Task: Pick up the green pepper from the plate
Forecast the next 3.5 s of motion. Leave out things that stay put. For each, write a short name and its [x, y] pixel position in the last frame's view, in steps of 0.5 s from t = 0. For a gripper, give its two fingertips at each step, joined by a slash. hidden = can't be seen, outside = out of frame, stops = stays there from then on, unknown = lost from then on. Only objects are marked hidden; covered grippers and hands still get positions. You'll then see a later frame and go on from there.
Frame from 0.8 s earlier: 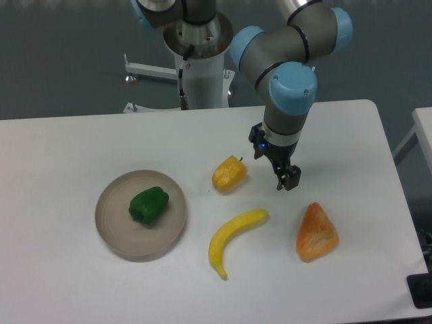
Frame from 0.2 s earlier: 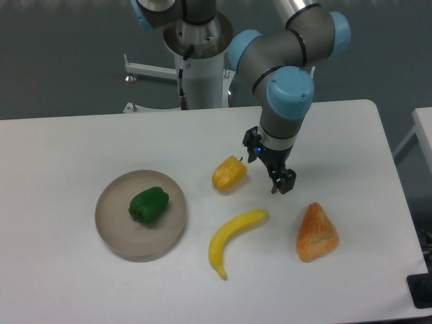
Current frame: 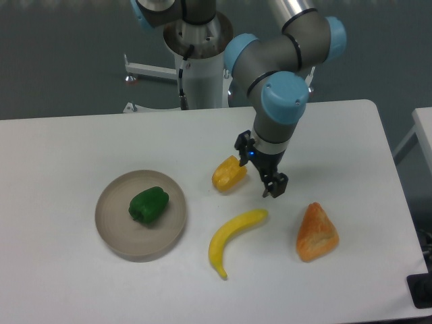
green pepper: [149, 205] [149, 205] [149, 205] [152, 204] [156, 203] [175, 198] [235, 183] [282, 171]
gripper: [270, 193]/[247, 165] [215, 198]/[190, 171] [177, 200]/[150, 177] [169, 208]/[142, 186] [156, 216]/[138, 203] [168, 201]/[163, 197] [263, 189]/[258, 186] [288, 172]/[285, 168]

